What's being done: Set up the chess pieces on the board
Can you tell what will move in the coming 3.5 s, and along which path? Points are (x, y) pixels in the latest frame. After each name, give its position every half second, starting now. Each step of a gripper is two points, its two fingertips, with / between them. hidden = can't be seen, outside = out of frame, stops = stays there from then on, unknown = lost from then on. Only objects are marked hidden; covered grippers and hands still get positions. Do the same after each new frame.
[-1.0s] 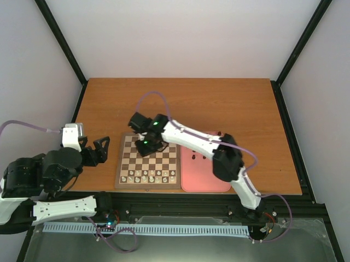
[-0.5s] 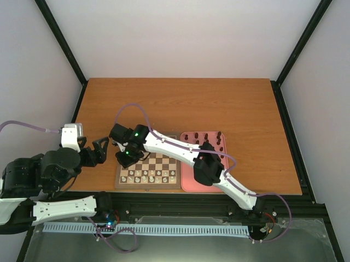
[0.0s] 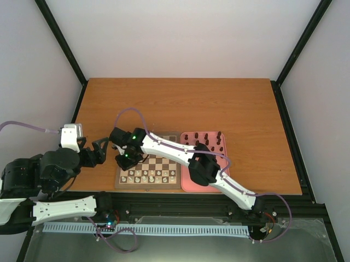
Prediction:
robot's right gripper: (124, 170)/(125, 170) (124, 171)/(125, 171) (124, 172)/(126, 171) (123, 173)/(126, 171) (122, 174)/(125, 173) (122, 174)/(125, 172) (121, 167)/(128, 163) (139, 141)/(158, 133)

